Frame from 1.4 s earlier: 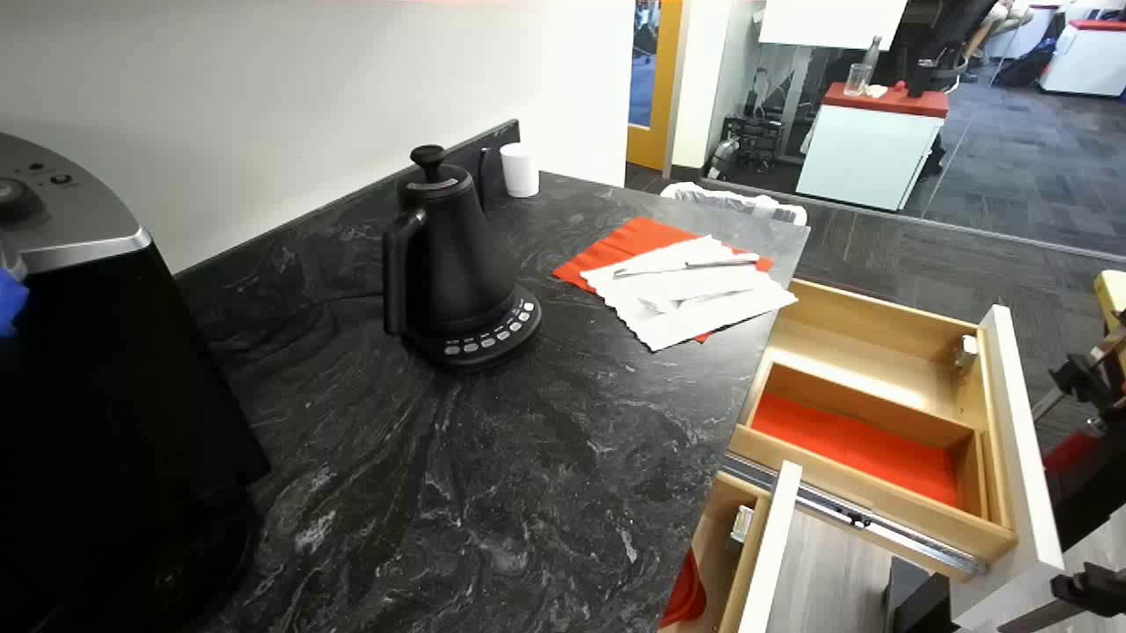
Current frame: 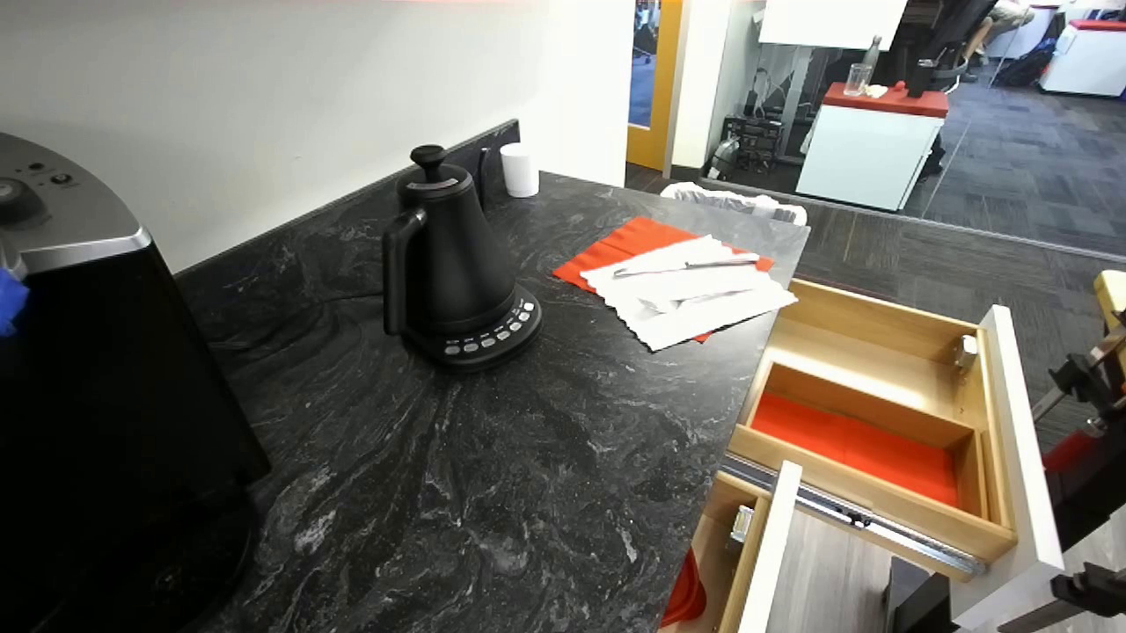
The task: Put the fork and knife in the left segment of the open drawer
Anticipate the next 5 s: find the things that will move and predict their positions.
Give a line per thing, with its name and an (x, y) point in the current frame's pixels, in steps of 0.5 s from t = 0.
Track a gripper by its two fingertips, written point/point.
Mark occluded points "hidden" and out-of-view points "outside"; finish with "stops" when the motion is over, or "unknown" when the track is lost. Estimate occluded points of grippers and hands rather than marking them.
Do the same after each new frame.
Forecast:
gripper: outside outside (911, 102)/(890, 142) (896, 115)/(864, 150) (895, 116)/(864, 152) (890, 118)/(858, 153) (757, 159)/(738, 193) (674, 189)/(680, 219) (674, 199)/(703, 218) (685, 205)/(718, 222) (708, 215)/(741, 235)

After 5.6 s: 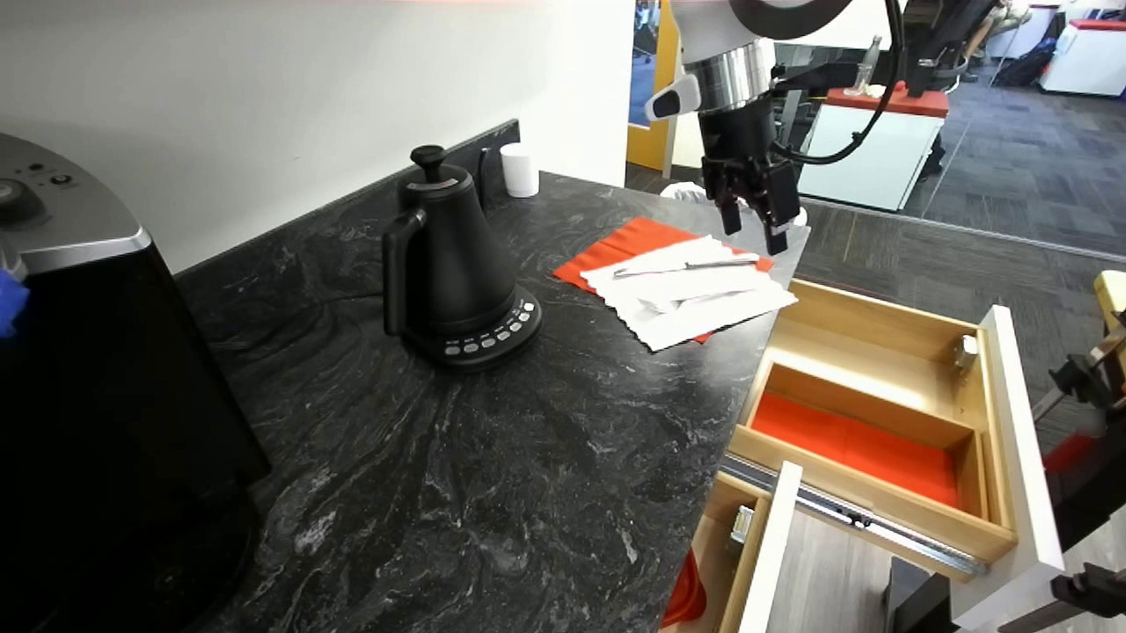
gripper: (734, 232)/(775, 251) (734, 232)/(774, 251) (718, 246)/(761, 266) (694, 280)/(742, 302) (683, 281)/(733, 305) (679, 278)/(729, 304) (673, 277)/(722, 305) (681, 285)/(707, 301) (677, 280)/(714, 302) (673, 277)/(723, 305) (672, 278)/(722, 307)

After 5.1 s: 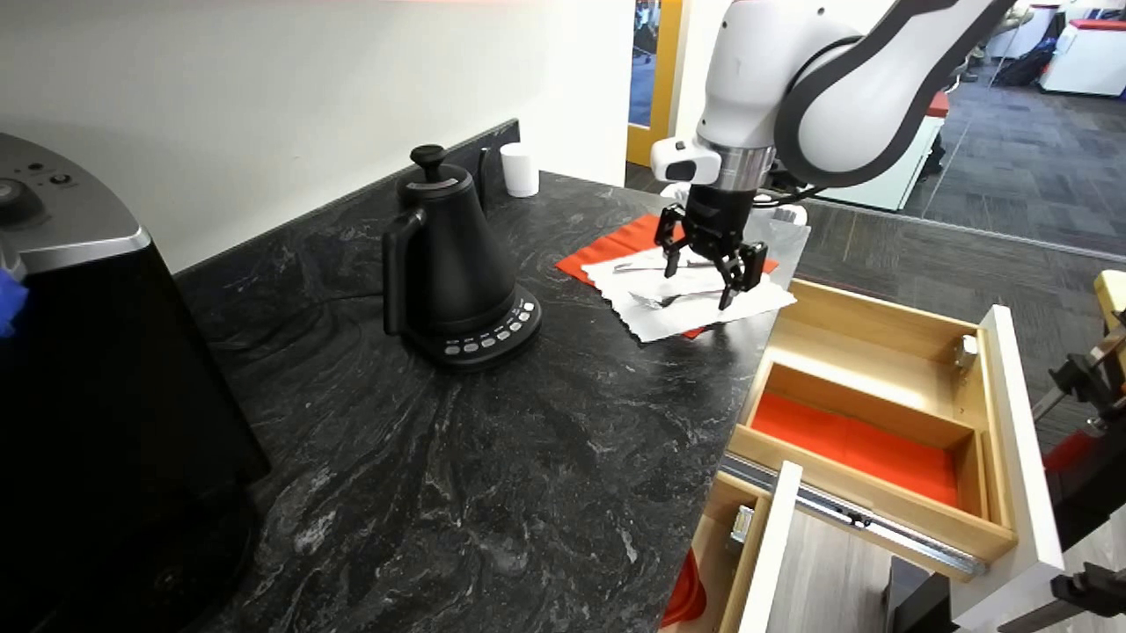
silver fork: (688, 294) (688, 294) (689, 295) (699, 300) (702, 290) (711, 301) (730, 338) (771, 350) (820, 351) (857, 375) (856, 426)
gripper: (671, 277)/(721, 306) (674, 273)/(719, 300) (690, 290)/(711, 302) (701, 297)/(705, 299) (706, 284)/(710, 286) (718, 299)/(721, 301) (728, 338)/(730, 341) (786, 358)/(786, 362) (824, 350)/(823, 354) (855, 375)/(854, 380) (873, 389)/(872, 395)

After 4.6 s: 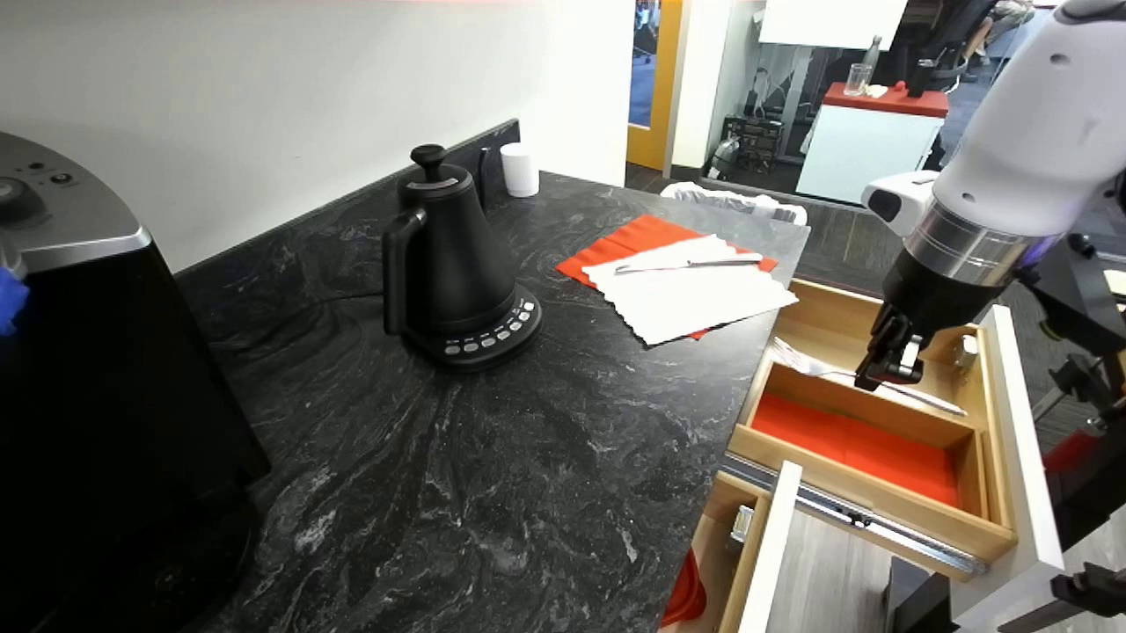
silver fork: (864, 380) (855, 438) hidden hidden hidden hidden hidden hidden hidden hidden hidden
gripper: (862, 380)/(862, 385) (873, 387)/(872, 399) (874, 378)/(874, 422) (830, 321)/(841, 382) (753, 256)/(774, 304) (669, 284)/(695, 325) stops

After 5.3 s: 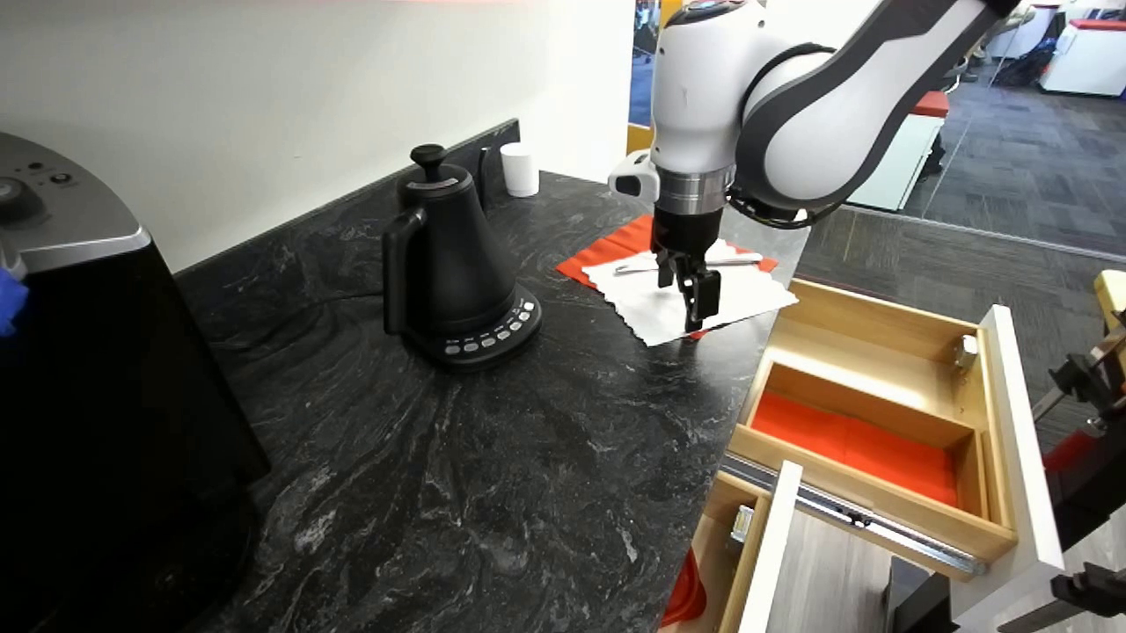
gripper: (665, 287)/(691, 328) (676, 205)/(699, 240) (685, 168)/(710, 192) (662, 172)/(688, 189) (669, 190)/(697, 206) (670, 196)/(698, 212) (662, 214)/(693, 230) (665, 231)/(690, 255) (687, 248)/(711, 274) (694, 261)/(720, 287) (695, 253)/(722, 279)

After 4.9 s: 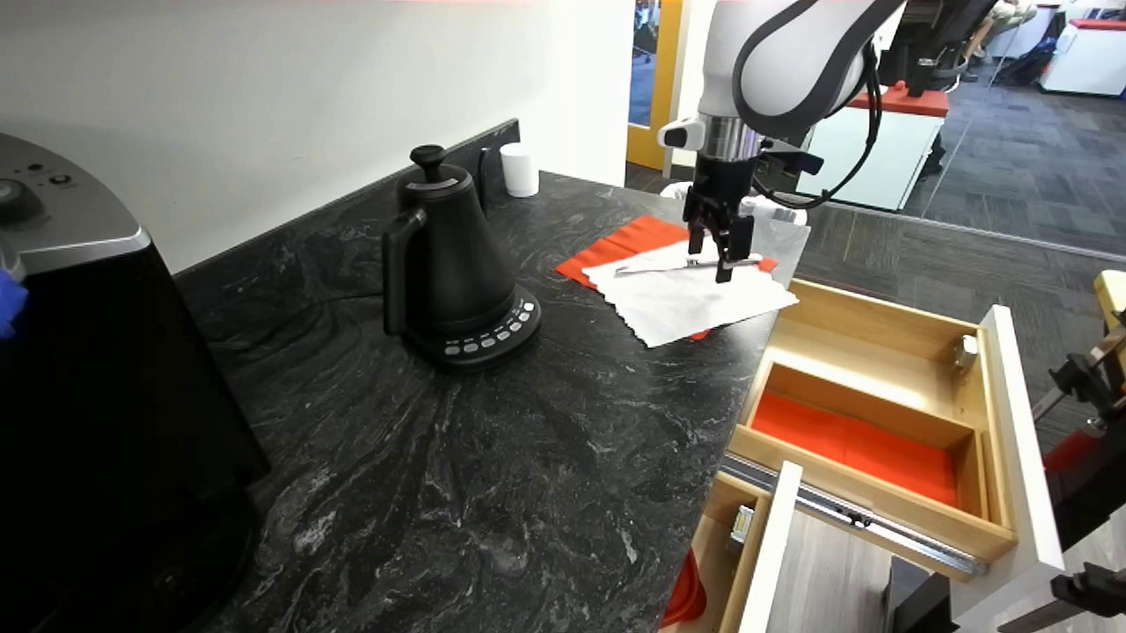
silver table knife: (688, 264) (688, 264) (690, 268) (693, 271) (693, 271) (694, 272) (691, 265) (692, 251) (727, 287) (769, 341) (802, 327)
gripper: (696, 254)/(722, 281) (697, 253)/(718, 275) (702, 262)/(710, 270) (705, 265)/(706, 266) (702, 264)/(714, 275) (705, 270)/(712, 277) (704, 268)/(708, 271) (696, 239)/(700, 243) (733, 286)/(736, 291) (775, 344)/(777, 351) (817, 332)/(818, 340)

